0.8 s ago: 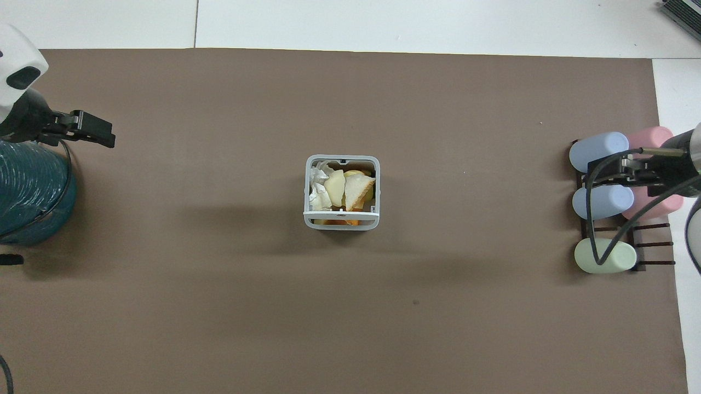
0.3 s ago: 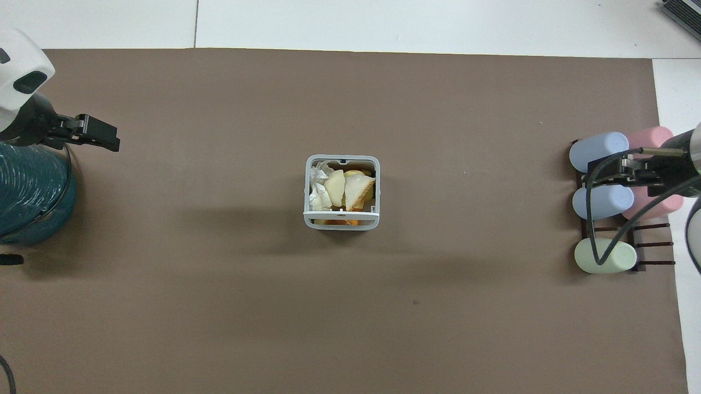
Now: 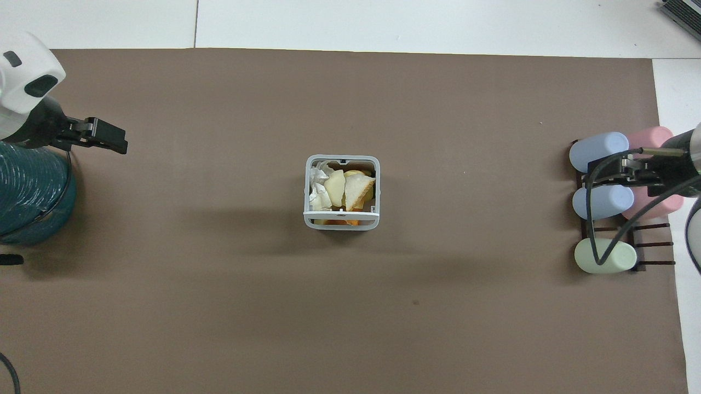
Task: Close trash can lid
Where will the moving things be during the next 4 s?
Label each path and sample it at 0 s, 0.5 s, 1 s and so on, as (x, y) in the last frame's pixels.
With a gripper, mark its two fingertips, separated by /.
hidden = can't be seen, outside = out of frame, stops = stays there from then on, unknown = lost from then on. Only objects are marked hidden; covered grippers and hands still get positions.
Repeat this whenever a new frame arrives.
white trash can lid: (342, 216) (342, 216) (342, 215) (342, 212) (342, 197) stops
left gripper: (127, 143)/(125, 152) (335, 228)/(334, 236) (371, 233)/(370, 242) (370, 223)/(368, 231) (355, 183)/(356, 192) (352, 175)/(354, 183) (329, 154)/(331, 163) (278, 133)/(279, 144) (195, 130)/(193, 143)

